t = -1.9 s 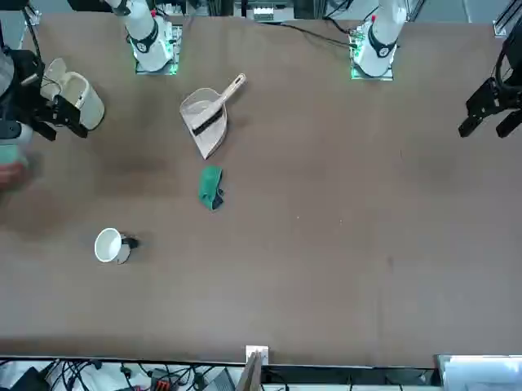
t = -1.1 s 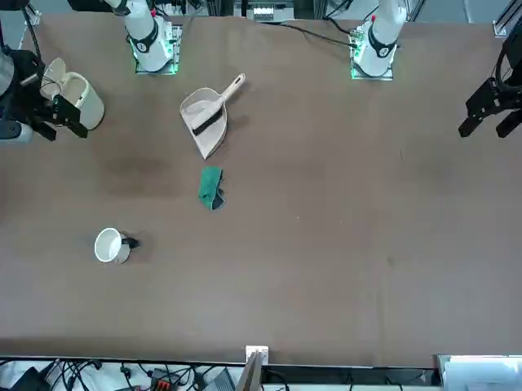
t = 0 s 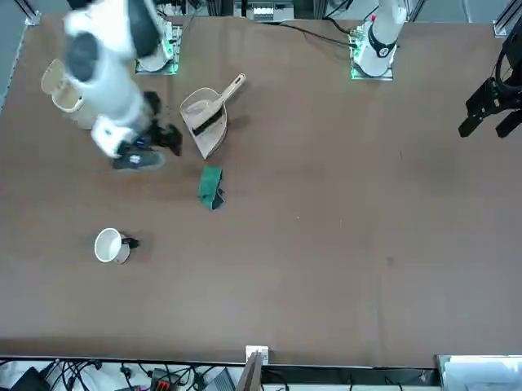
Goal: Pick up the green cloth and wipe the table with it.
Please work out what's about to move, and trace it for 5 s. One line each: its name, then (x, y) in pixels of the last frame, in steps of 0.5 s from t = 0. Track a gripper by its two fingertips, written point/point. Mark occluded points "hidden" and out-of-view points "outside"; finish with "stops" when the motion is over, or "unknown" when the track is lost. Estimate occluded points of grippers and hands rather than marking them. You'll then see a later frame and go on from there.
green cloth: (211, 187) (211, 187) (211, 187) (212, 188) (212, 188) (172, 177) (132, 165) (106, 164) (118, 175) (132, 178) (146, 180)
left gripper: (153, 156)/(180, 155) (200, 173)/(222, 170) (202, 185)/(223, 182) (206, 187)/(221, 185) (211, 187)/(218, 185) (172, 176)/(178, 174) (133, 165)/(138, 162) (108, 160)/(111, 156) (117, 171)/(120, 166) (132, 174)/(134, 169) (147, 177)/(149, 172)

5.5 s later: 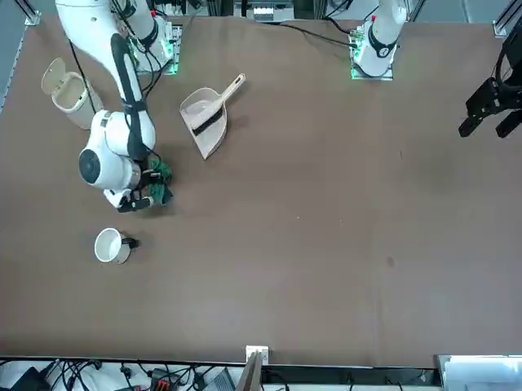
green cloth: (160, 182) (128, 175) (119, 172) (147, 175) (166, 179) (133, 174) (110, 173) (116, 176) (142, 181) (173, 186) (197, 192)
left gripper: (162, 180)/(163, 175) (130, 174)/(130, 169) (121, 171)/(120, 166) (149, 174)/(148, 169) (168, 175)/(167, 170) (135, 172)/(133, 167) (111, 170)/(108, 166) (117, 172)/(115, 168) (144, 177)/(142, 173) (175, 184)/(176, 180) (200, 189)/(204, 185)

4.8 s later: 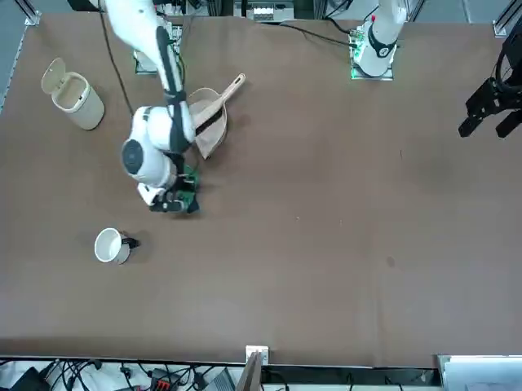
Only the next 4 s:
green cloth: (188, 189) (205, 195) stops
left gripper: (190, 188)/(193, 184) (210, 190)/(214, 187) (204, 191)/(214, 183) (177, 194)/(185, 184) (150, 196)/(156, 184) (122, 198)/(126, 184) (99, 192)/(99, 177) (61, 171)/(76, 160) (34, 156)/(68, 152)

